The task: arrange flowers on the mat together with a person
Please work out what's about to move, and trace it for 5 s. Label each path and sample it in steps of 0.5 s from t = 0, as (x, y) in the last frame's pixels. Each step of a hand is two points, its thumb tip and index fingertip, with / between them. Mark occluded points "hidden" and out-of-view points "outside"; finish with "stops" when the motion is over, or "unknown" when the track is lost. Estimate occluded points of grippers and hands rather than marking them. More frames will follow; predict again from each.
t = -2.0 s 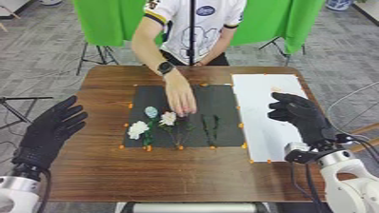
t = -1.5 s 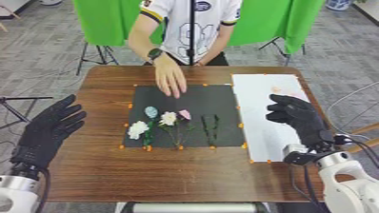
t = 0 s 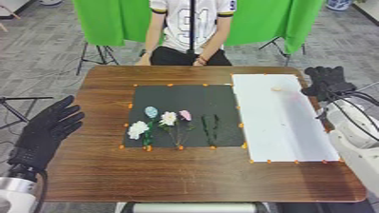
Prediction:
pink flower head: (293, 97) (293, 97) (293, 97) (293, 97) (273, 98) (252, 99) (213, 107) (206, 107) (207, 105) stops
right robot hand: (301, 91)/(305, 72) (295, 92)/(302, 76) (294, 98)/(301, 84) (291, 99)/(295, 89) (272, 101)/(274, 92) (252, 102)/(253, 95) (214, 109)/(211, 101) (208, 110)/(205, 101) (209, 109)/(207, 100) (210, 108)/(209, 98) (209, 108)/(210, 100)

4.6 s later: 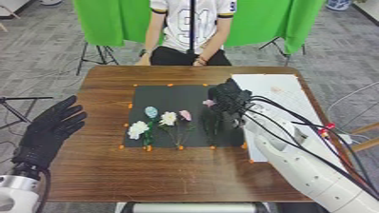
pink flower head: (209, 103) (209, 105) (210, 109) (212, 112) stops
peach flower head: (276, 89) (276, 89) (276, 89) (276, 89) (276, 89) (276, 89) (276, 89) (276, 89) (276, 89) (258, 104) (229, 128)
left robot hand: (74, 109)/(76, 98) (74, 109)/(76, 98) (74, 109)/(76, 98) (74, 109)/(76, 98) (72, 109)/(75, 98) (70, 109)/(72, 97) (68, 109)/(69, 96) (68, 108)/(69, 96) (72, 109)/(74, 97) stops
right robot hand: (210, 108)/(210, 98) (209, 108)/(210, 100) (210, 109)/(212, 103) (213, 110)/(213, 103) (223, 103)/(221, 93) (247, 86)/(242, 70) (267, 101)/(265, 87) (282, 113)/(282, 99) (277, 112)/(276, 98) (274, 110)/(273, 96) (273, 108)/(271, 93)
human hand with watch on the left: (147, 64)/(141, 68) (147, 64)/(141, 68) (147, 64)/(141, 68) (147, 64)/(141, 68) (147, 64)/(141, 68) (147, 64)/(141, 68) (155, 57)/(151, 63) (174, 56)/(174, 62) (244, 75)/(249, 82) (251, 82)/(258, 91) (216, 83)/(223, 93)

